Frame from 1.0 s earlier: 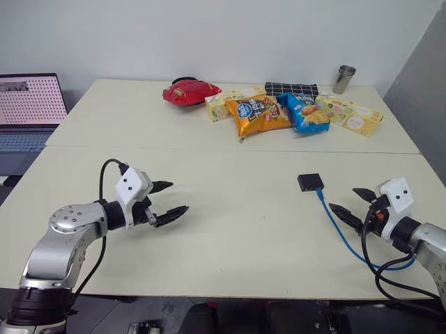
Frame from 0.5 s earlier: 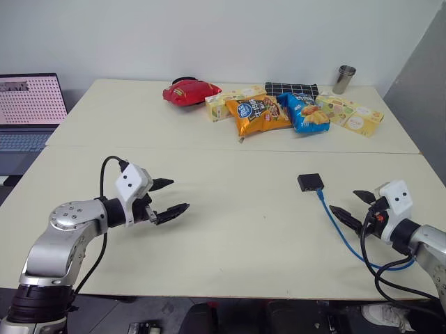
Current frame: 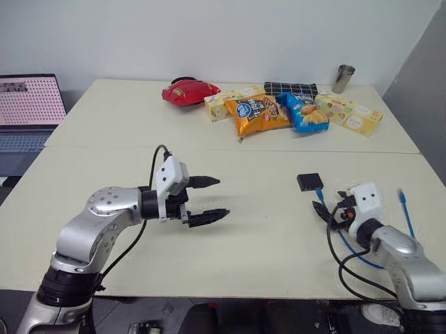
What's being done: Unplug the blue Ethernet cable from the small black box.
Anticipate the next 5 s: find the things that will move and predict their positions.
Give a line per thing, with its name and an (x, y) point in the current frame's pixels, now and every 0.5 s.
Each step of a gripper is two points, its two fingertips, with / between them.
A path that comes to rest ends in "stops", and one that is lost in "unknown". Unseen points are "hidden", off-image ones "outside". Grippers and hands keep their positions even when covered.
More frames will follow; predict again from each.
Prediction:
small black box: (310, 182) (310, 182) (297, 180) (240, 189) (236, 191) (231, 193) (230, 200) (232, 204) (232, 204) (228, 205) (220, 207)
blue Ethernet cable: (371, 264) (371, 264) (369, 256) (339, 218) (336, 215) (331, 213) (331, 218) (332, 220) (333, 220) (334, 222) (337, 229)
left gripper: (221, 181)/(230, 211) (227, 182)/(236, 212) (224, 183)/(234, 207) (231, 191)/(237, 207) (236, 189)/(238, 196) (233, 191)/(233, 196) (232, 196)/(232, 203) (233, 200)/(232, 207) (233, 200)/(233, 207) (230, 201)/(229, 208) (221, 204)/(220, 210)
right gripper: (337, 192)/(312, 201) (326, 194)/(316, 196) (314, 186)/(309, 189) (258, 178)/(257, 184) (252, 178)/(253, 185) (249, 179)/(249, 189) (253, 183)/(251, 202) (248, 189)/(244, 202) (246, 192)/(244, 203) (251, 194)/(249, 201) (262, 195)/(261, 200)

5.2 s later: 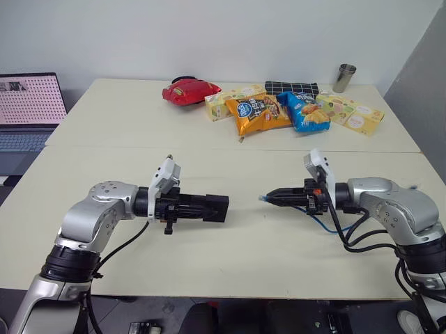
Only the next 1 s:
small black box: (216, 208) (206, 194) (174, 165)
blue Ethernet cable: (339, 231) (348, 224) (350, 224)
left gripper: (217, 205)/(217, 211) (206, 191)/(207, 197) (175, 163)/(180, 168)
right gripper: (266, 196)/(266, 200) (283, 164)/(275, 173) (257, 171)/(249, 192)

